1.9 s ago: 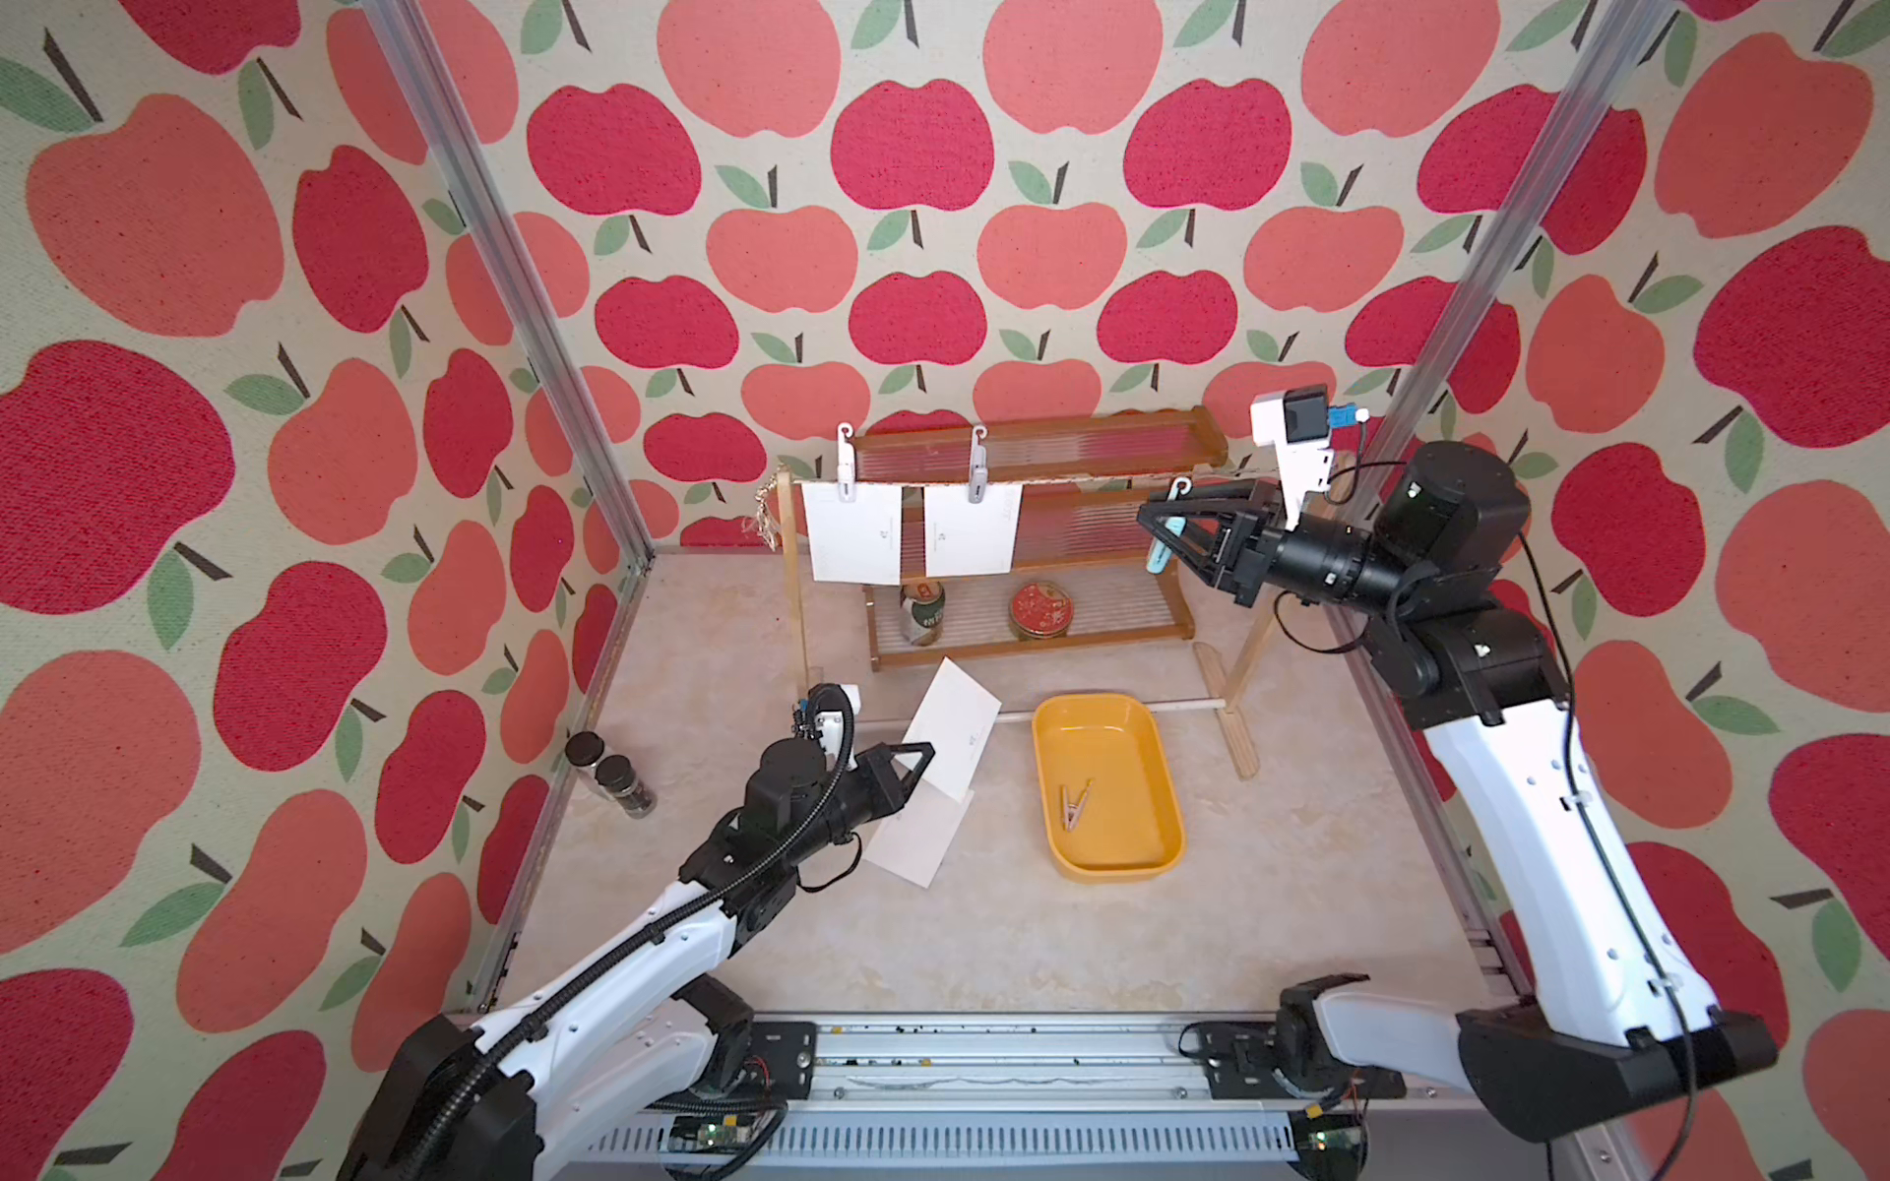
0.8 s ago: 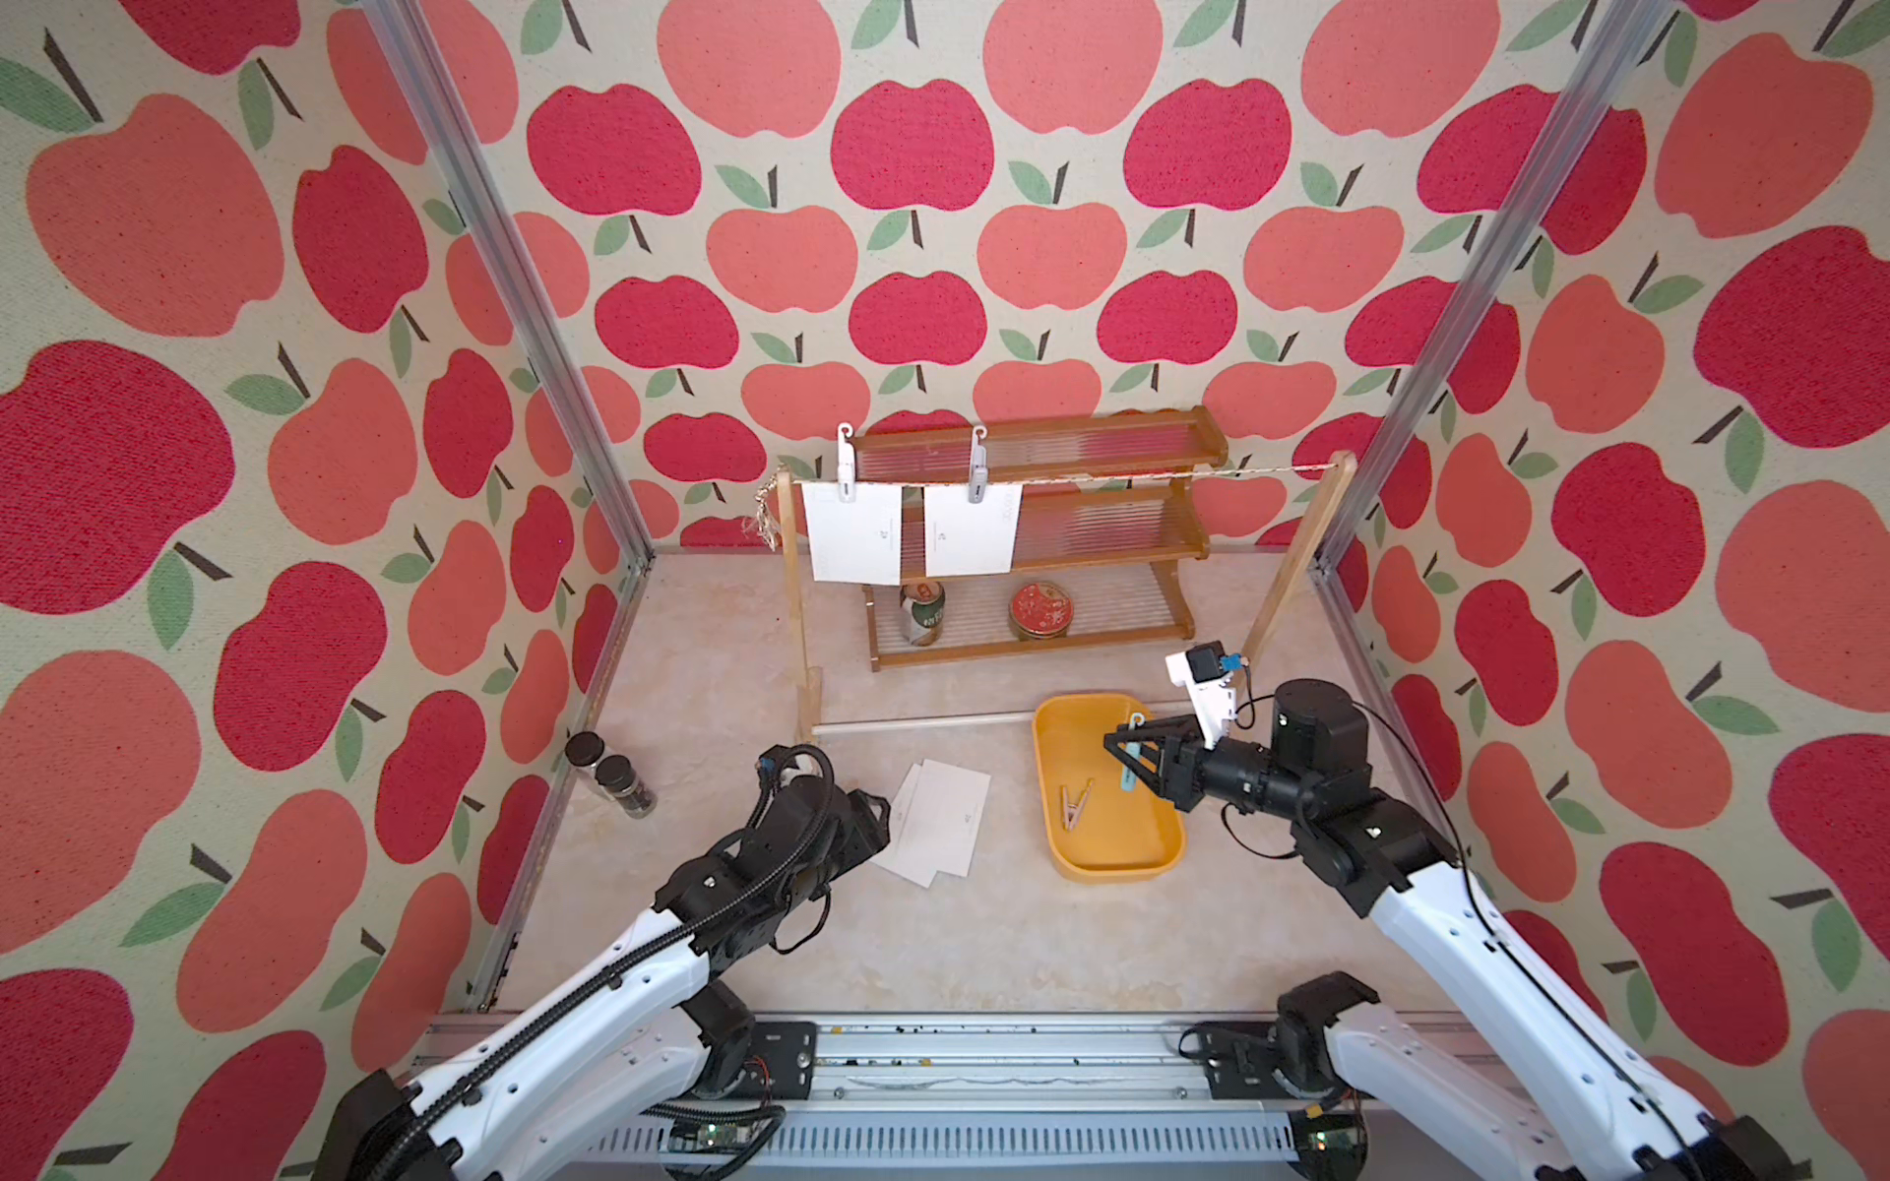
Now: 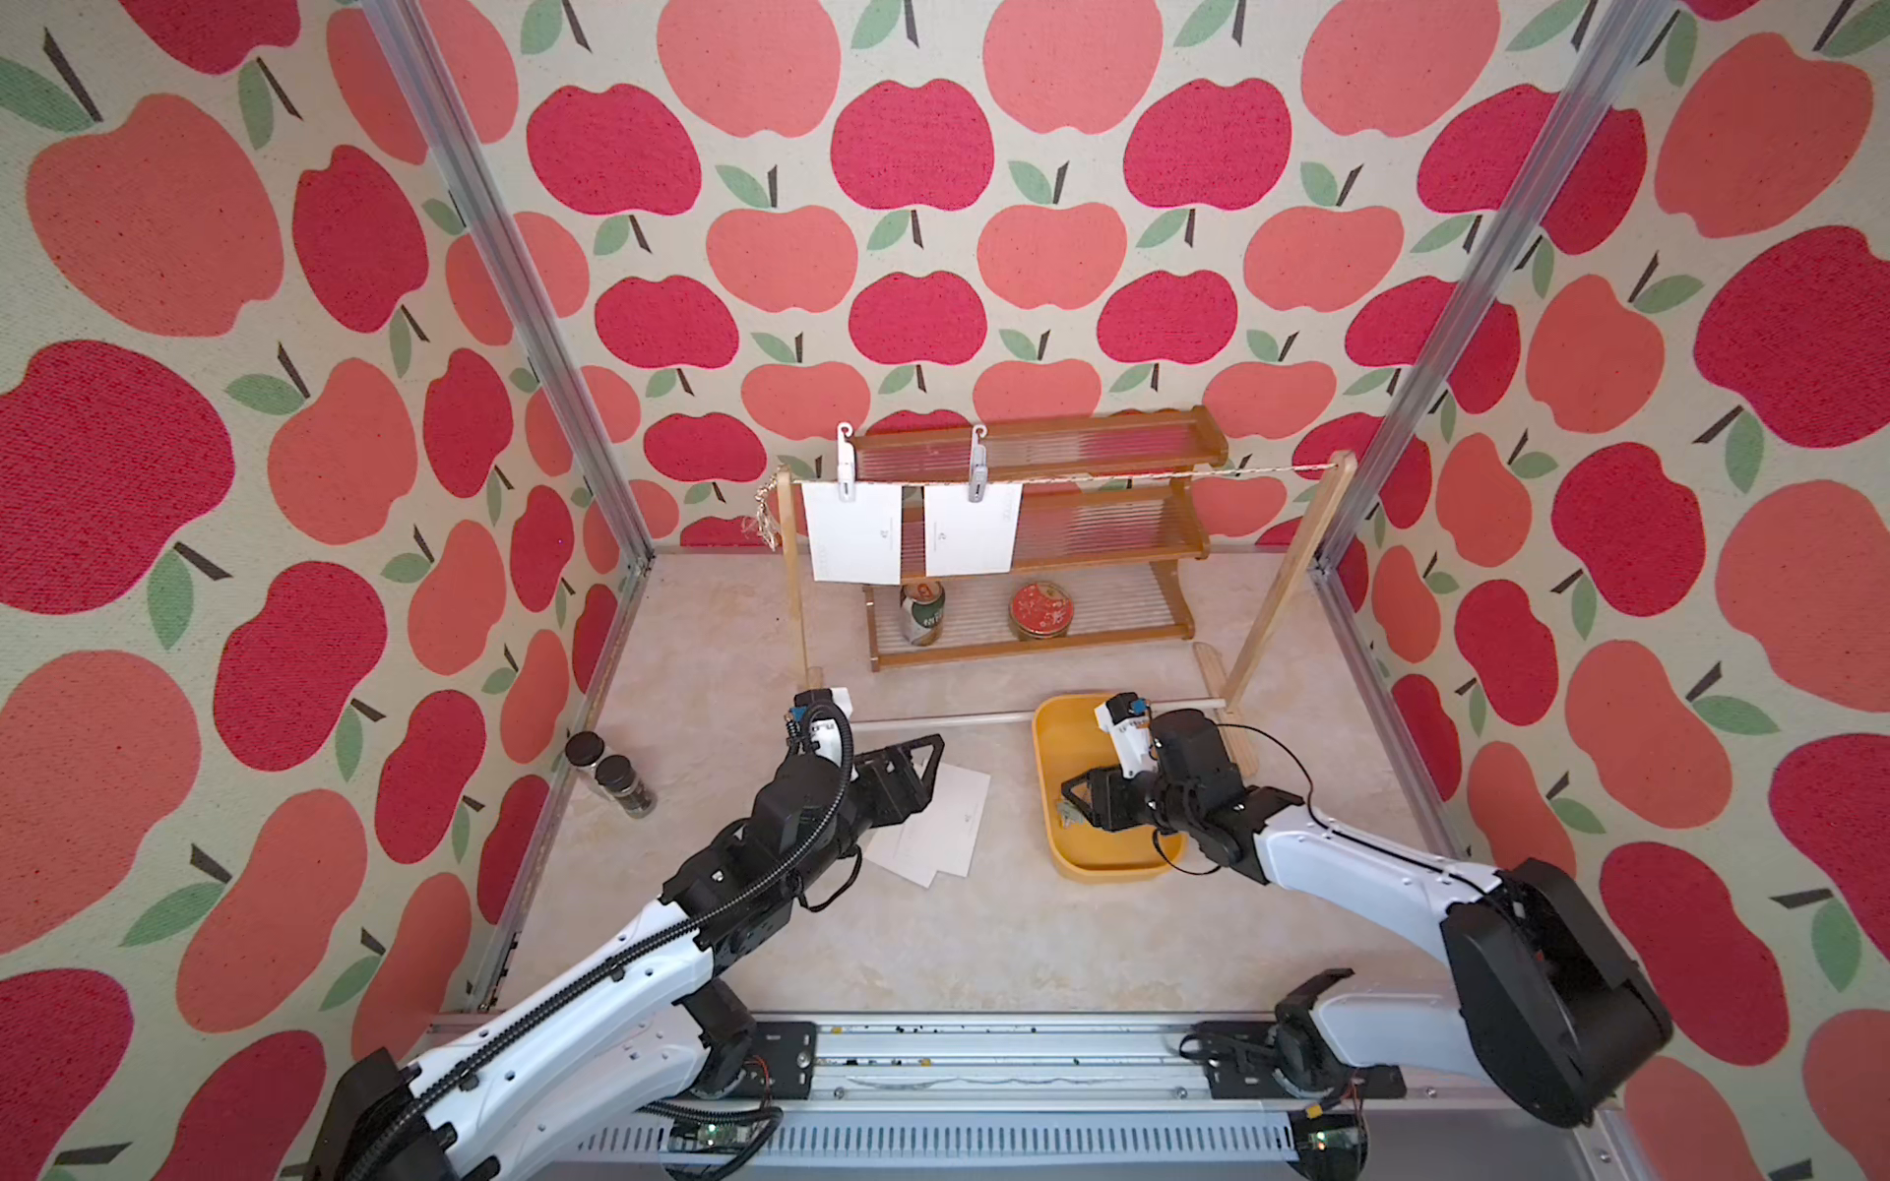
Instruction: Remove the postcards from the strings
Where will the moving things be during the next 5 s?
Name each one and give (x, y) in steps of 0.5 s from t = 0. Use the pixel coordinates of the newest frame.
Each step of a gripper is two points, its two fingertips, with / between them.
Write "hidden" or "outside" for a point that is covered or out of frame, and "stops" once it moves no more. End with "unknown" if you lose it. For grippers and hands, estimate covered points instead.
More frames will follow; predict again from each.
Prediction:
robot's left gripper: (890, 754)/(938, 742) (901, 729)/(960, 720) (926, 652)/(986, 646) (954, 587)/(1009, 585) (972, 563)/(1009, 571) (995, 593)/(1009, 598) (974, 594)/(986, 598) (972, 600)/(973, 600) (968, 577)/(970, 577) stops
robot's right gripper: (1063, 789)/(1088, 784) (1072, 758)/(1119, 742) (1076, 757)/(1117, 726) (1083, 766)/(1116, 727) (1085, 765)/(1118, 725) (1080, 764)/(1114, 726) (1077, 762)/(1111, 725) (1064, 685)/(1097, 639) (1022, 518)/(1058, 481) (1007, 434)/(1037, 415) (972, 422)/(991, 413)

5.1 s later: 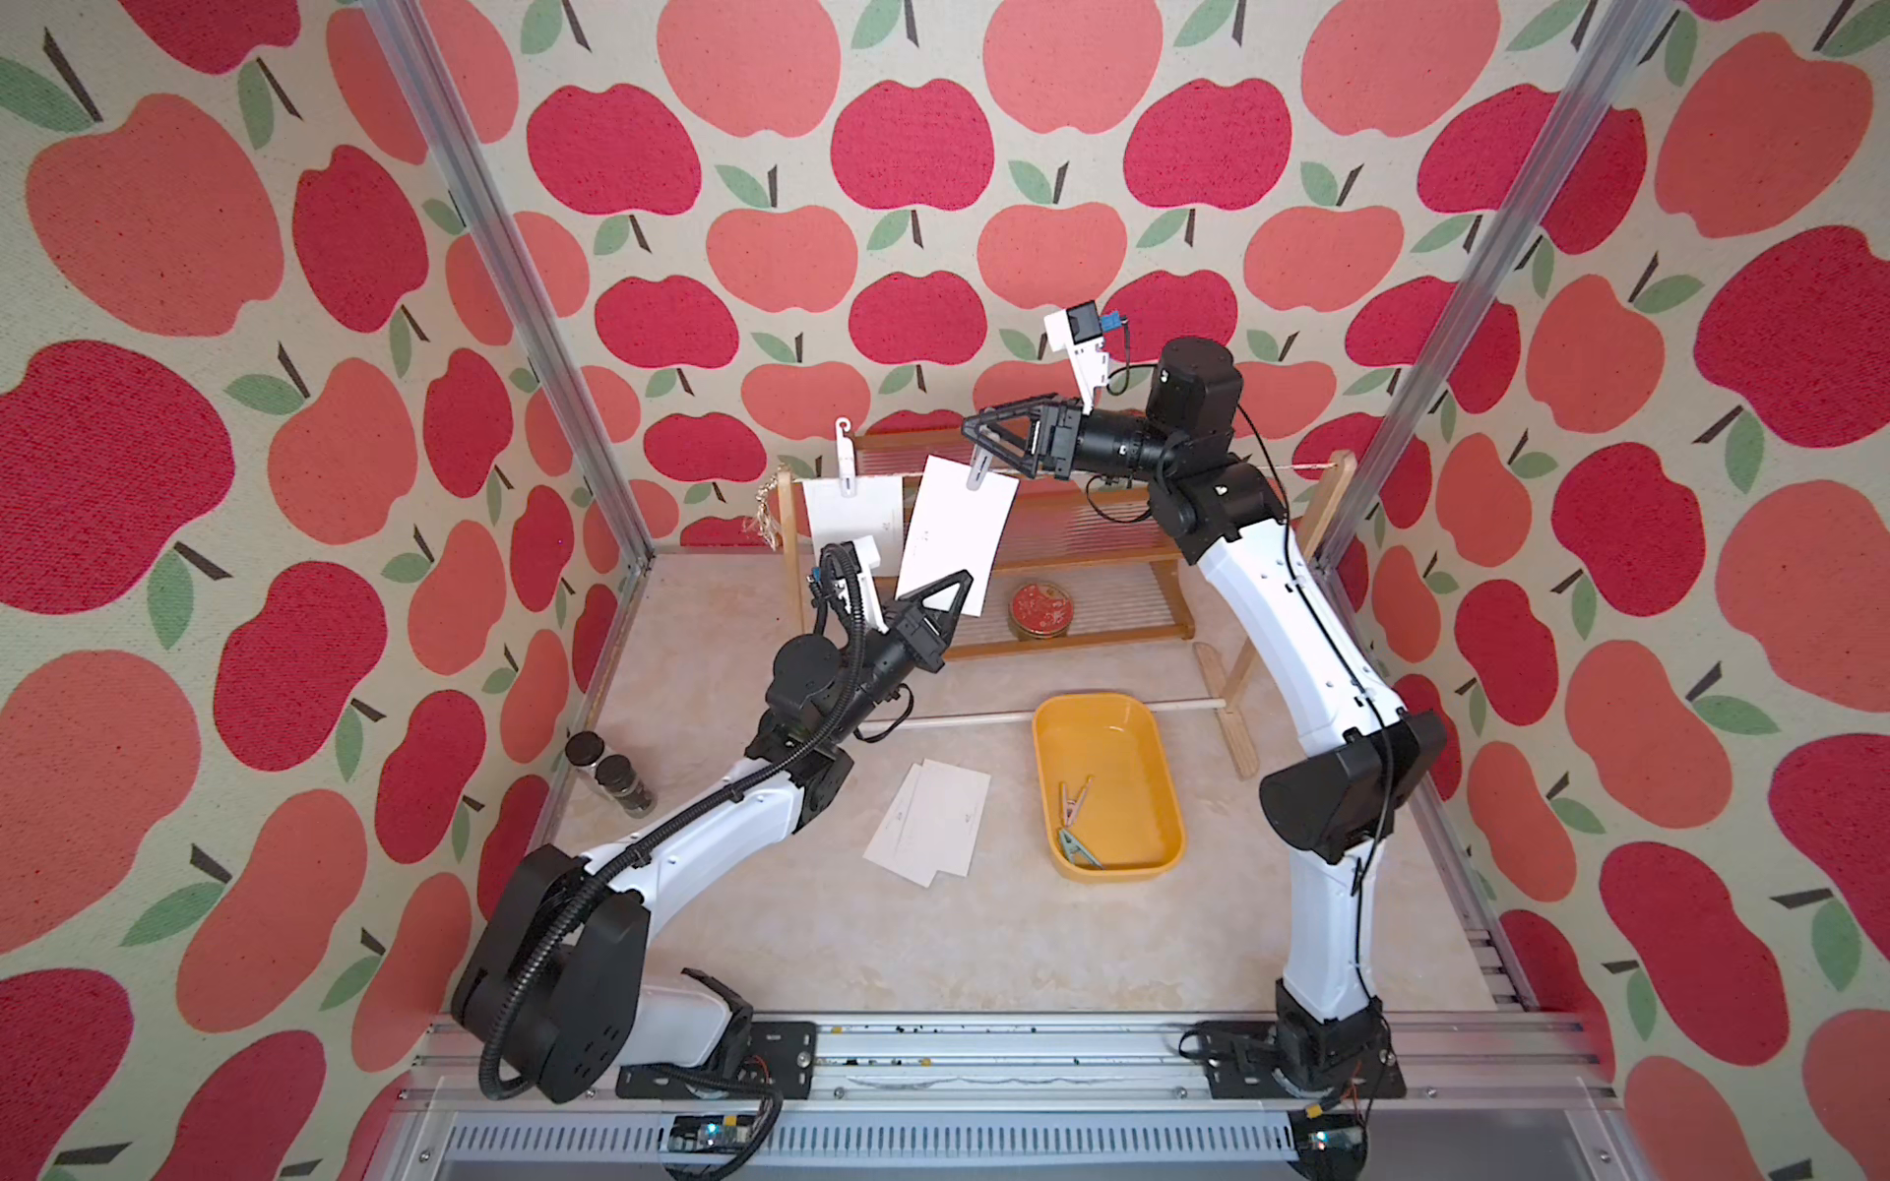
white postcard: (954, 537) (954, 534) (957, 534) (957, 535) (959, 541) (957, 557) (980, 618) (979, 697) (968, 781) (974, 827) (974, 827)
grey clothespin: (981, 452) (983, 449) (983, 449) (984, 449) (988, 450) (995, 441) (1044, 426) (1079, 505) (1109, 618) (1121, 709) (1110, 777)
robot's left gripper: (966, 577)/(967, 577) (965, 574)/(967, 574) (966, 573)/(968, 573) (967, 574)/(968, 574) (968, 575)/(970, 575) (969, 597)/(970, 597) (991, 648)/(993, 648) (976, 730)/(977, 730) (944, 818)/(947, 816) (884, 855)/(919, 835) (864, 810)/(898, 793)
robot's right gripper: (963, 425)/(979, 417) (963, 441)/(968, 432) (972, 436)/(976, 428) (973, 434)/(975, 427) (973, 433)/(975, 429) (983, 419)/(986, 416) (1034, 387)/(1039, 382) (1081, 462)/(1086, 455) (1103, 608)/(1109, 599) (1111, 687)/(1119, 680) (1097, 759)/(1108, 757)

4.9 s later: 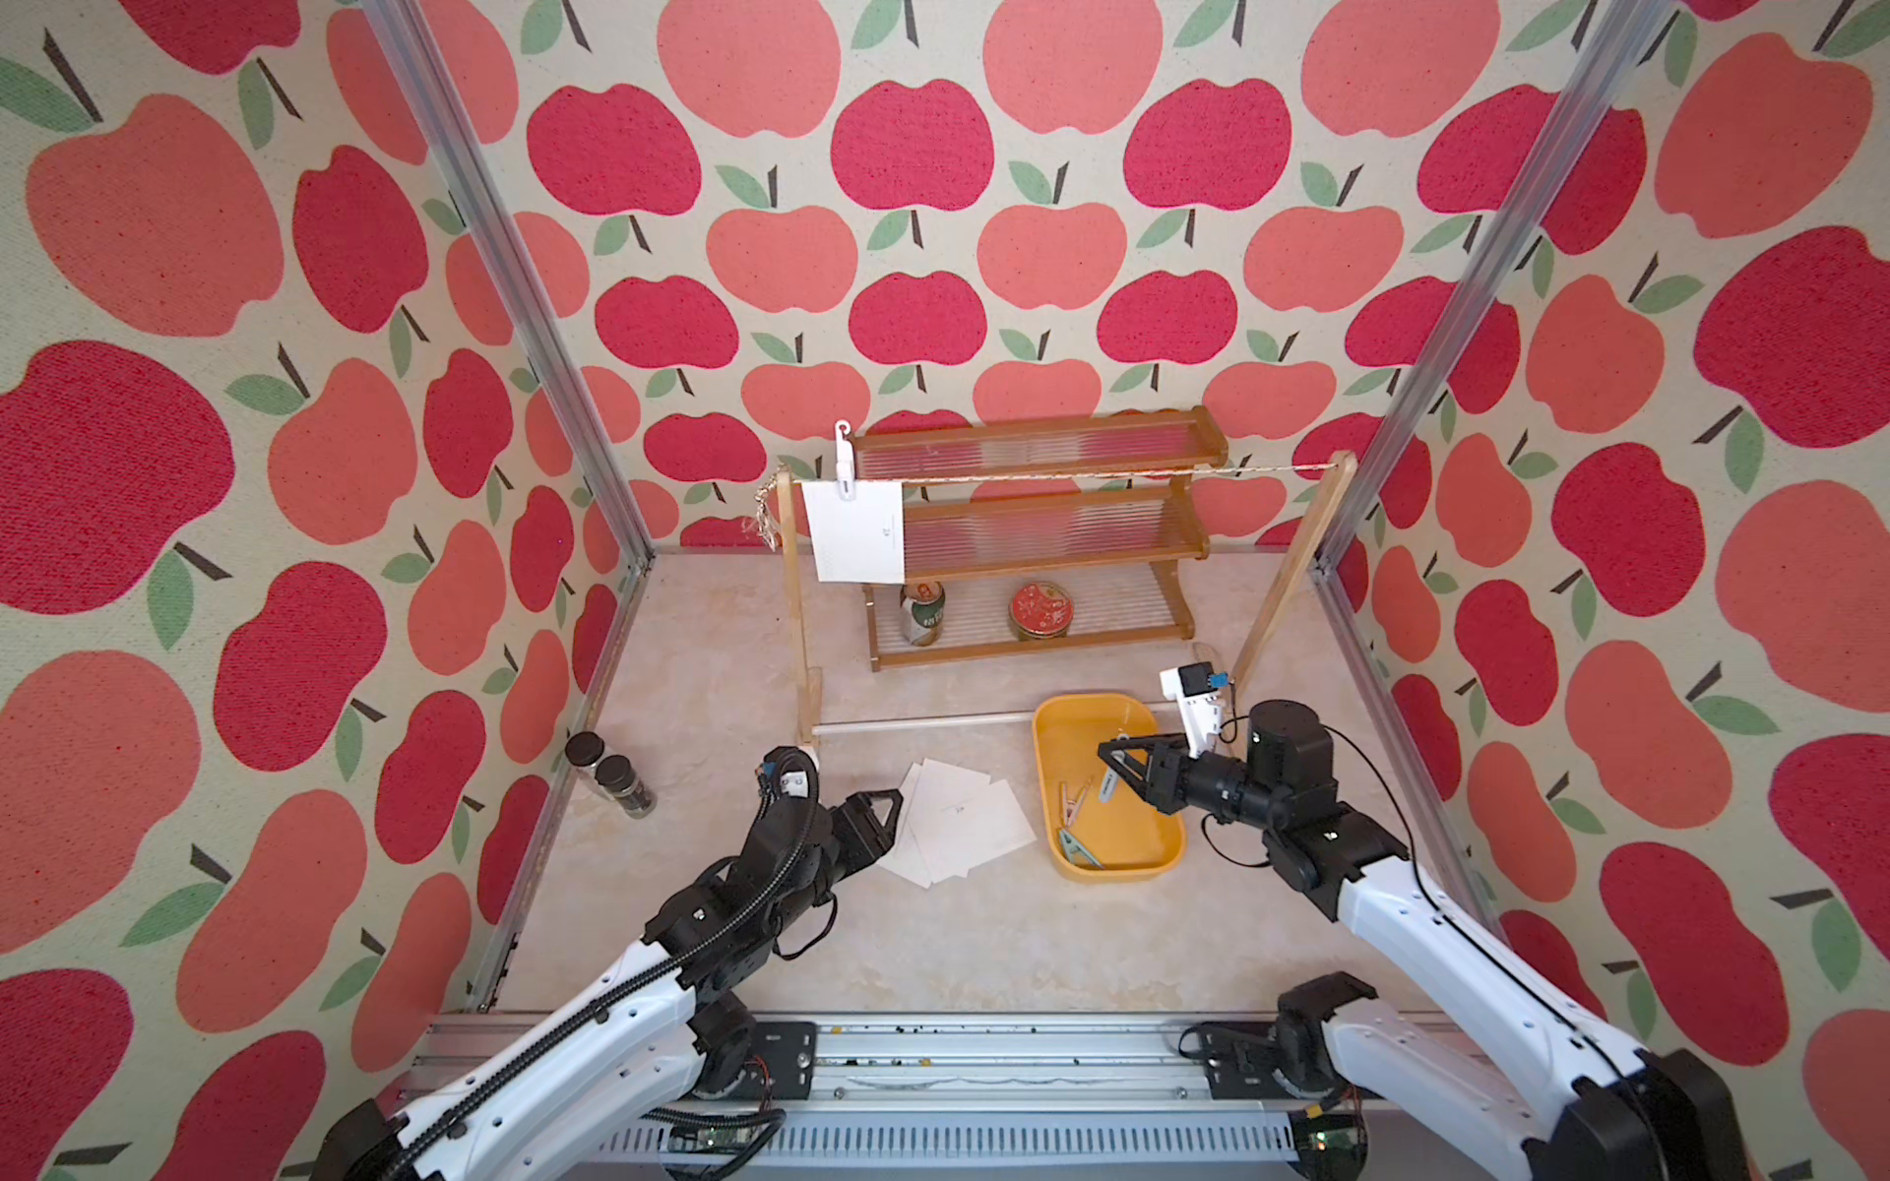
grey clothespin: (1113, 771) (1090, 815) (1092, 831) stops
robot's left gripper: (864, 817)/(898, 798) (882, 777)/(918, 765) (880, 753)/(930, 734) (866, 665)/(908, 642) (819, 622)/(864, 603) (830, 621)/(869, 598) (860, 589)/(889, 574) (875, 574)/(890, 571) (870, 584)/(878, 585) (865, 591)/(866, 590) (859, 581)/(860, 580)
robot's right gripper: (1100, 749)/(1111, 746) (1076, 798)/(1097, 797) (1077, 753)/(1117, 739) (1050, 760)/(1095, 725) (1043, 771)/(1086, 732) (1038, 770)/(1082, 733) (1040, 769)/(1084, 731) (1040, 769)/(1084, 731) (1037, 766)/(1081, 727) (1014, 726)/(1055, 680) (943, 566)/(983, 514)

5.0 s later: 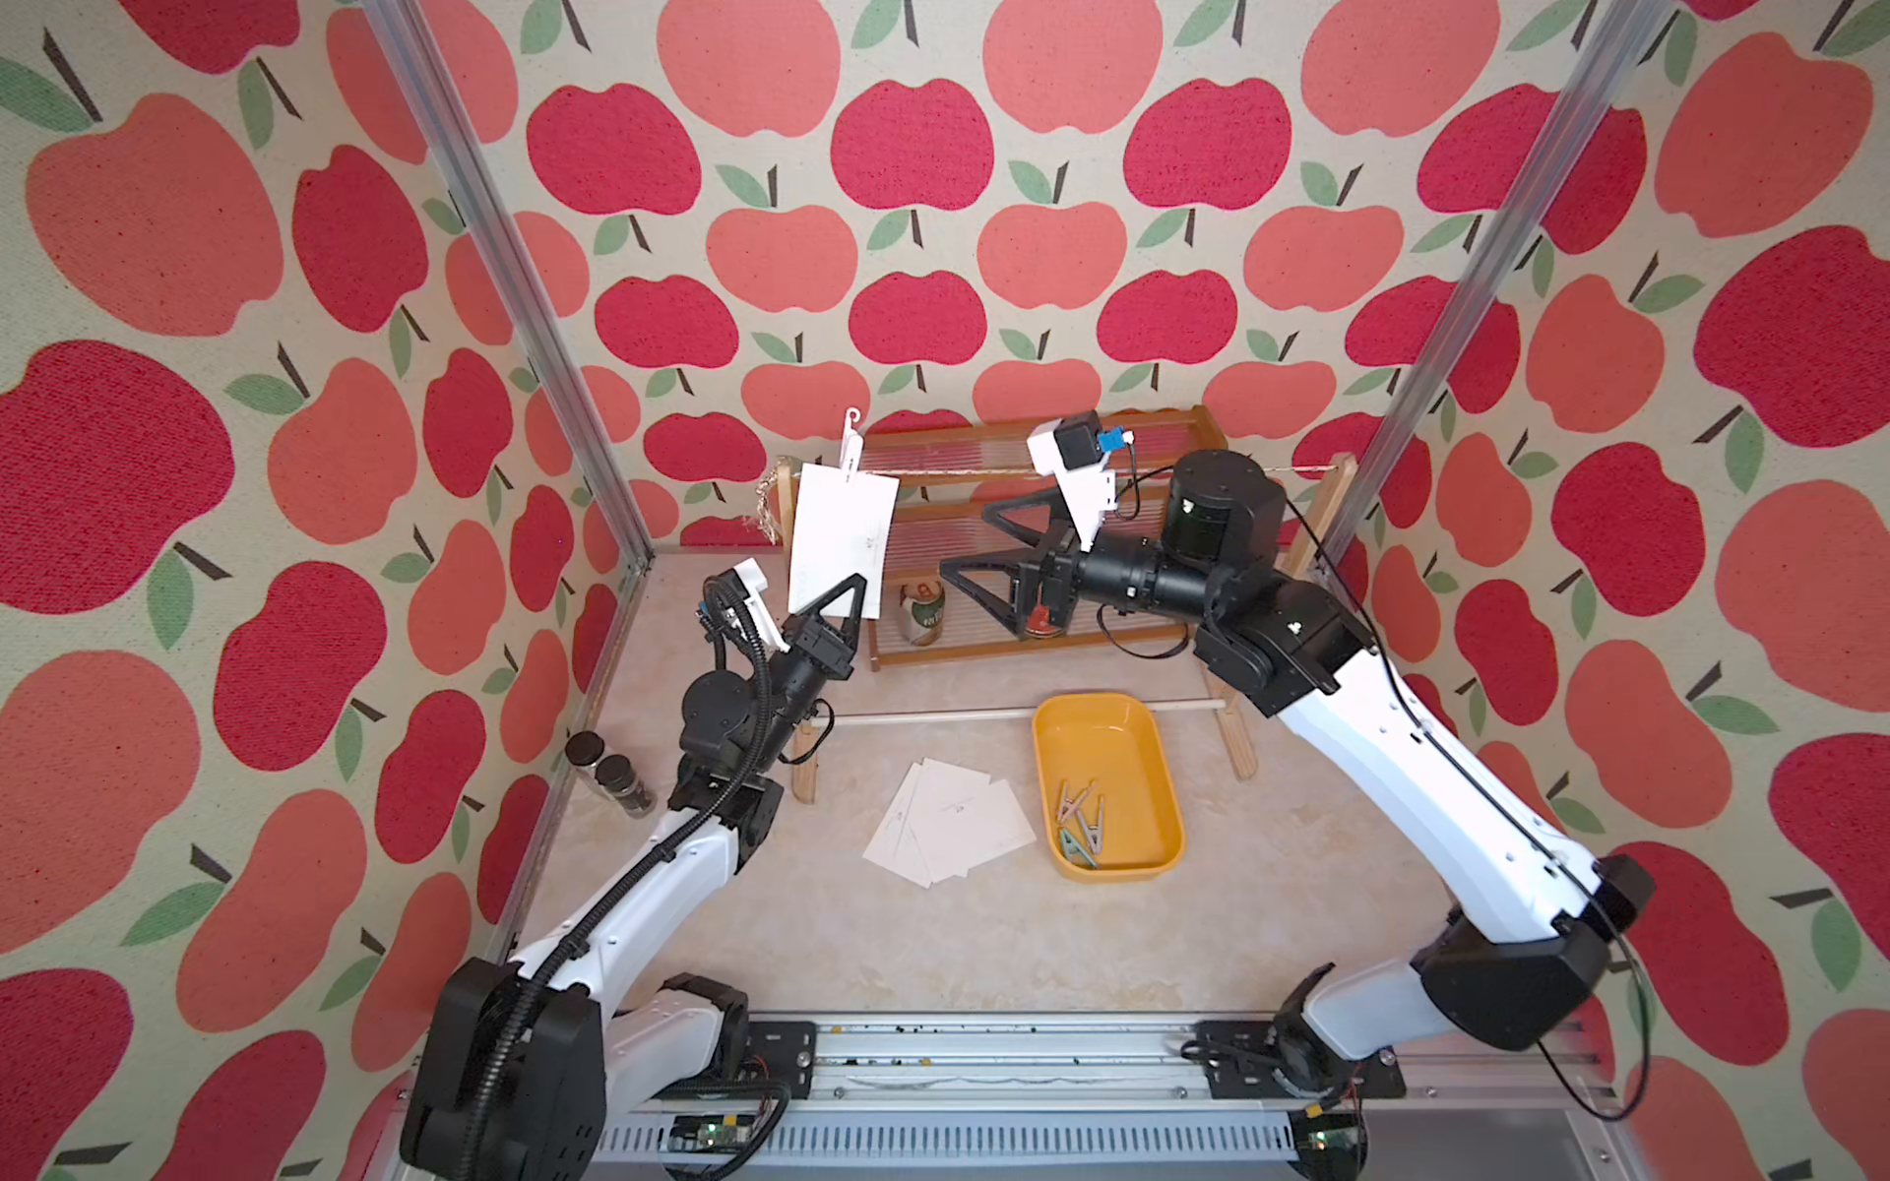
white postcard: (842, 543) (839, 546) (839, 546) (839, 542) (839, 540) (841, 540) (842, 542) (842, 543) (842, 551) (856, 583) (877, 626)
white clothespin: (850, 449) (847, 452) (847, 452) (847, 447) (847, 446) (846, 446) (845, 448) (845, 449) (847, 447) (866, 445) (894, 443)
robot's left gripper: (859, 581)/(860, 580) (856, 584)/(858, 583) (858, 583)/(859, 583) (859, 580)/(860, 579) (860, 577)/(860, 577) (863, 578)/(863, 577) (864, 578)/(864, 577) (864, 578)/(864, 577) (861, 587)/(862, 587) (865, 612)/(866, 611) (893, 656)/(894, 655)
robot's right gripper: (943, 566)/(983, 514) (875, 469)/(912, 434) (842, 443)/(871, 424) (829, 446)/(844, 430) (830, 444)/(838, 433) (828, 443)/(836, 432) (830, 437)/(835, 430) (831, 433)/(835, 427) (832, 427)/(837, 422) (843, 414)/(849, 409) (878, 411)/(885, 407)

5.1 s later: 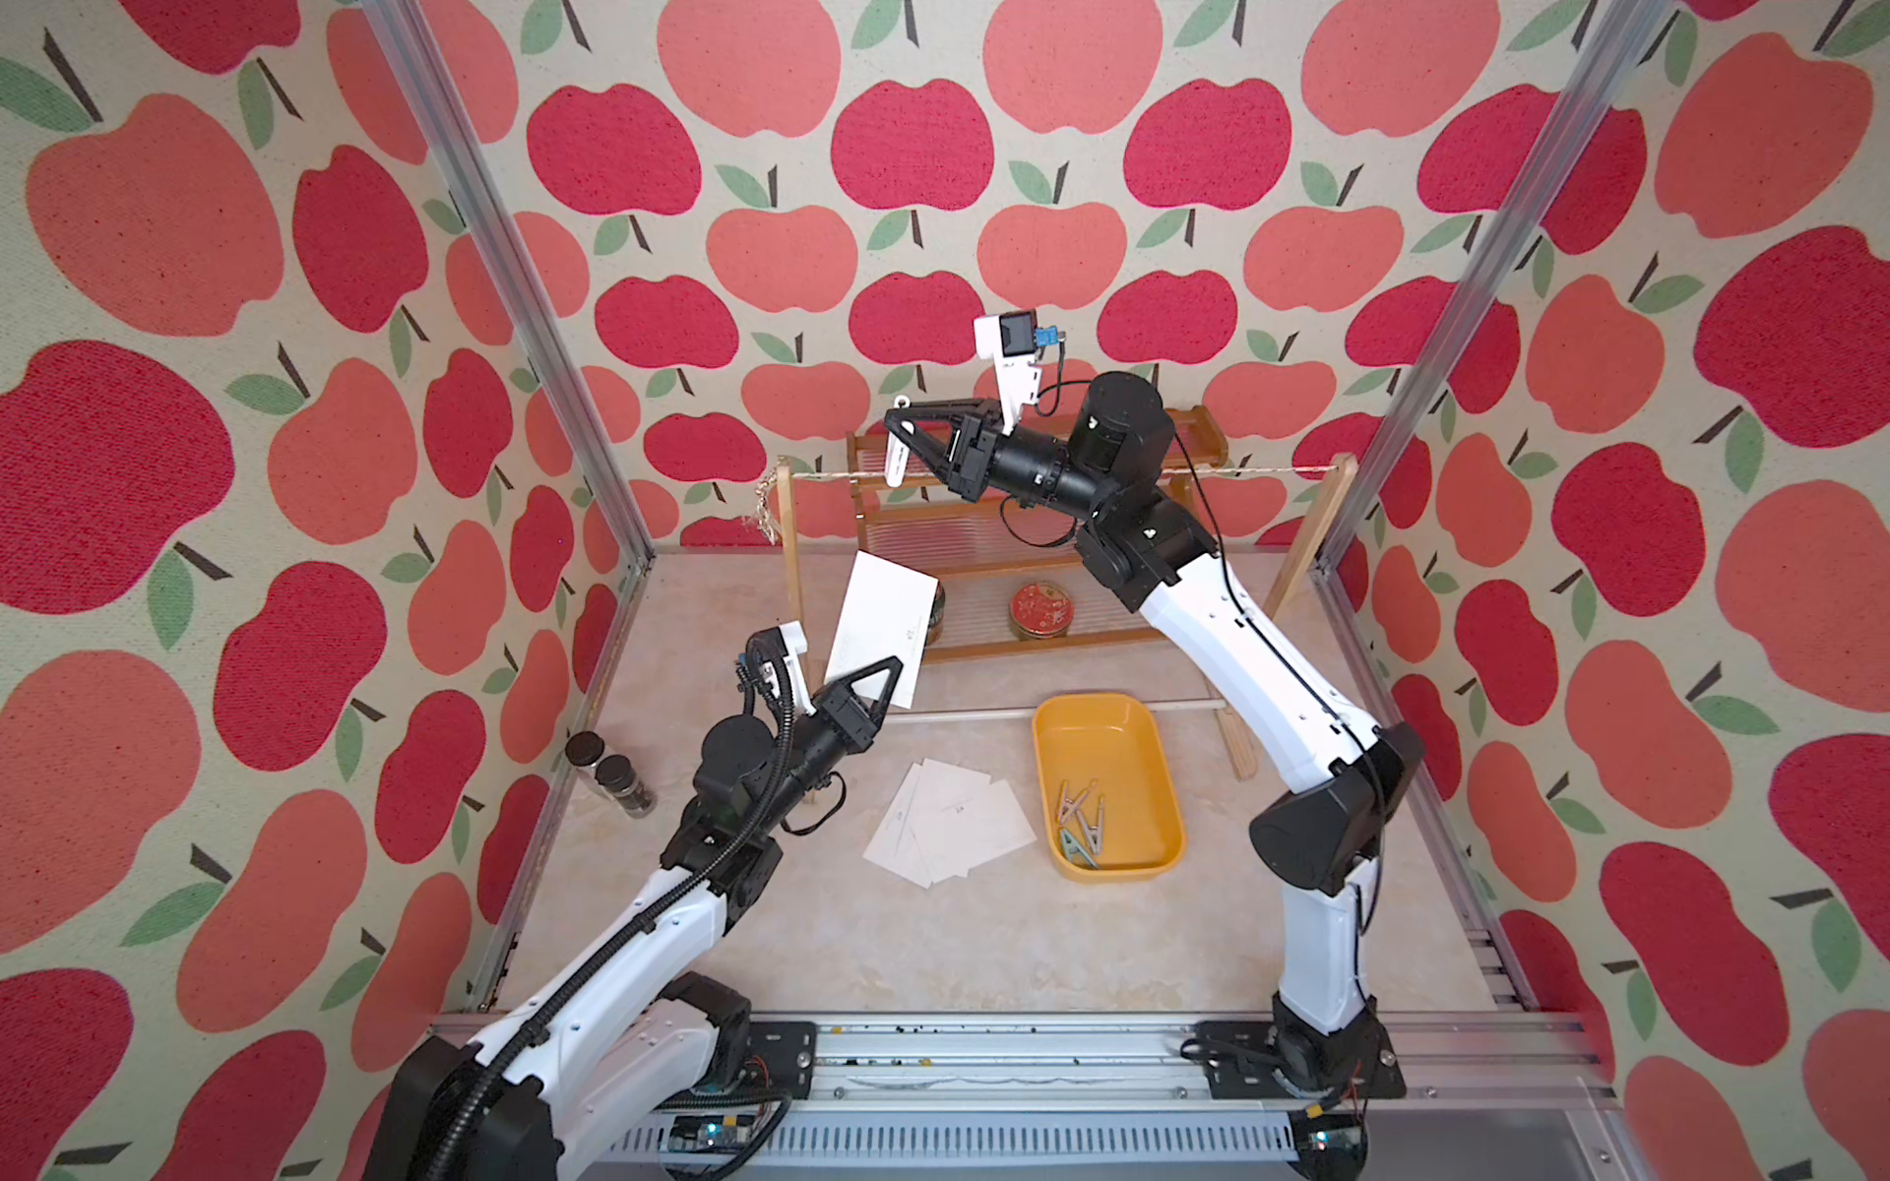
white postcard: (880, 632) (907, 712) (931, 788) (943, 803) stops
white clothespin: (898, 443) (986, 523) (1060, 655) (1103, 736) (1103, 785) (1088, 805) stops
robot's left gripper: (897, 664)/(898, 664) (921, 741)/(922, 741) (932, 803)/(936, 801) (880, 844)/(920, 821) (838, 832)/(880, 805) (849, 837)/(894, 812) (850, 817)/(916, 791) (767, 758)/(845, 740) (664, 761)/(742, 735) (685, 731)/(758, 716) (686, 730)/(757, 717)
robot's right gripper: (888, 416)/(894, 411) (979, 499)/(985, 492) (1056, 641)/(1063, 633) (1097, 717)/(1106, 712) (1095, 763)/(1106, 762) (1083, 775)/(1111, 773) (1109, 778)/(1171, 769) (1164, 737)/(1244, 731) (1222, 714)/(1302, 717) (1212, 704)/(1289, 703) (1210, 705)/(1284, 703)

